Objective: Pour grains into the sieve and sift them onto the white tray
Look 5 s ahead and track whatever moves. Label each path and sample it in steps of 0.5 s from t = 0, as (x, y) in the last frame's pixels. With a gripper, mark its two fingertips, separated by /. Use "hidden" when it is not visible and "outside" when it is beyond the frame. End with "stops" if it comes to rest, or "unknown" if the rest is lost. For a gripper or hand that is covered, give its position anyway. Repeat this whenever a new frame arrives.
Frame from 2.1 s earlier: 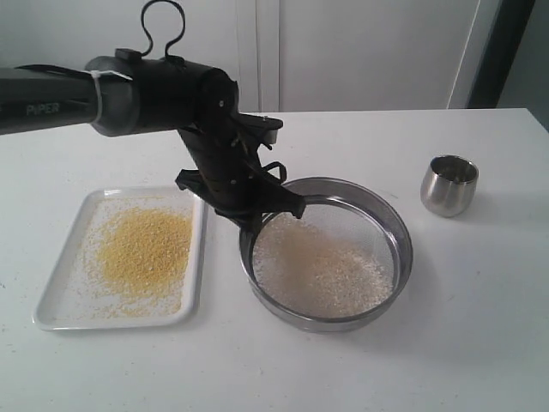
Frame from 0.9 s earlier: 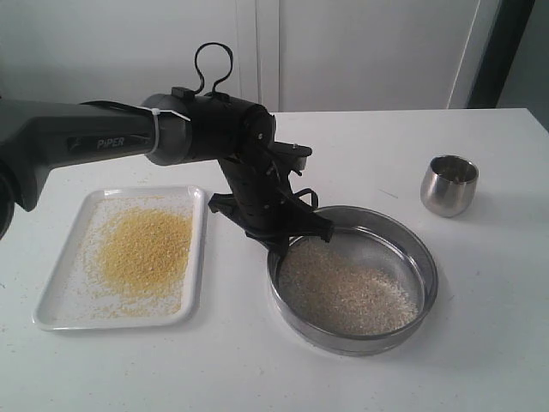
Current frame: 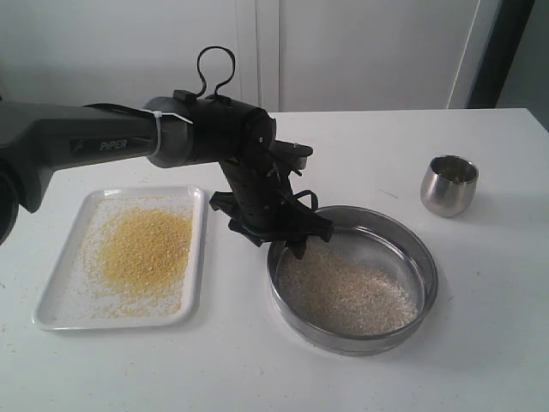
robot's left gripper: (264, 241)/(308, 252) (264, 226)/(309, 237) (273, 193)/(284, 195) (264, 195)/(267, 196) (197, 196)/(200, 196) (138, 183)/(141, 184) (91, 193)/(95, 193) (38, 197)/(41, 197) (3, 219)/(7, 219) outside outside

